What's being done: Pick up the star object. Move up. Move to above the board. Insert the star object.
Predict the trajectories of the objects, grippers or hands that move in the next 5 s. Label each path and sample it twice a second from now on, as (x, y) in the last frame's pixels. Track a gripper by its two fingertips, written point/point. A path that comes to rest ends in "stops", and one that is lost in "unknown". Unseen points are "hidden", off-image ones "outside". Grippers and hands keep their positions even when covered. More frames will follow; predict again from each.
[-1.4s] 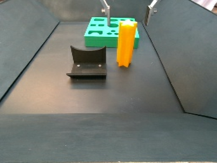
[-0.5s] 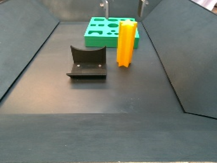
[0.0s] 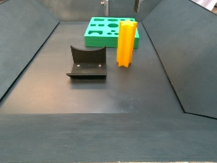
orange star-shaped peg: (126, 44) (127, 44) (127, 44) (127, 44) (128, 44) (128, 44) (128, 44) (129, 42) (130, 30) (137, 21) (134, 10)
gripper: (109, 15)/(134, 13) (118, 29)/(140, 26) (115, 34)/(136, 30) (112, 36)/(133, 32) (114, 38)/(135, 33) (121, 38)/(130, 36) (121, 37)/(130, 35) (121, 35)/(131, 33) (122, 21)/(132, 20) (130, 10)/(140, 8) outside

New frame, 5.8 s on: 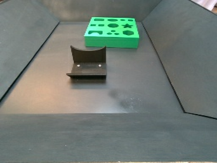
orange star-shaped peg: hidden hidden hidden hidden hidden hidden hidden hidden (125, 3) (126, 6) (128, 8)

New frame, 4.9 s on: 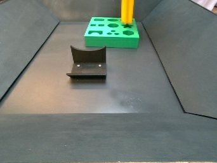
orange star-shaped peg: (127, 8) (128, 10) (129, 12) (129, 12) (129, 14) (129, 16) (129, 18) stops
gripper: outside outside/(134, 0) (127, 0)/(134, 1) (127, 2)/(134, 3) (128, 5)/(135, 6) (127, 12)/(134, 13) (127, 13)/(134, 15) stops

